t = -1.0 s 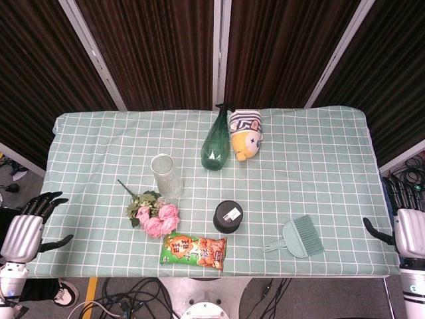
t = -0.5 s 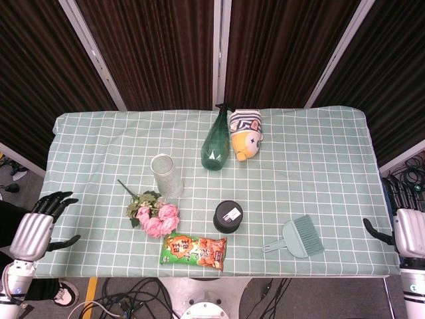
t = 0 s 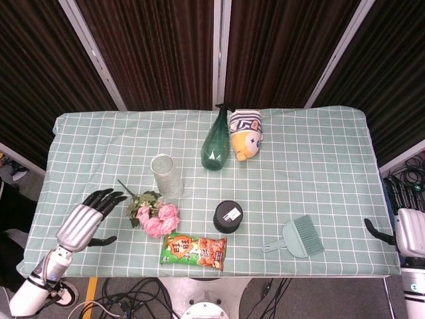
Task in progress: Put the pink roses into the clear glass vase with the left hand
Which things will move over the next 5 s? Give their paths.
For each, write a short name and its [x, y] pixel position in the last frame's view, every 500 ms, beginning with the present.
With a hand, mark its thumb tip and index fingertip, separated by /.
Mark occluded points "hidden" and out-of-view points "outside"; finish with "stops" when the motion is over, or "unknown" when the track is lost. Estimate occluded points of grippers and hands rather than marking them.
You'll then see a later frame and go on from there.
pink rose bouquet: [152, 213] [152, 213] [152, 213] [153, 213] [151, 213] [144, 214] [127, 207] [104, 172] [107, 144] [99, 128] [94, 123]
left robot hand: [116, 238]/[127, 197] [142, 246]/[164, 209] [149, 240]/[173, 205] [153, 238]/[179, 205] [154, 237]/[178, 207] [154, 232]/[169, 210] [138, 223]/[153, 201] [112, 189]/[121, 162] [113, 164]/[106, 129] [100, 135]/[85, 107] [89, 117]/[76, 96]

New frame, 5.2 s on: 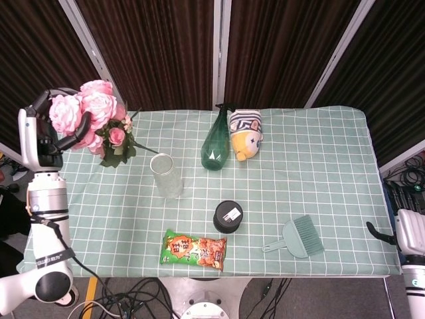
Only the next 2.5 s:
pink rose bouquet: [94, 122] [119, 133] [142, 148] [170, 156] stops
left robot hand: [88, 113]/[77, 92] [114, 122]/[106, 104] [134, 139]/[126, 116] [136, 153]/[118, 107] [105, 172]/[83, 126] [72, 206]/[58, 168]

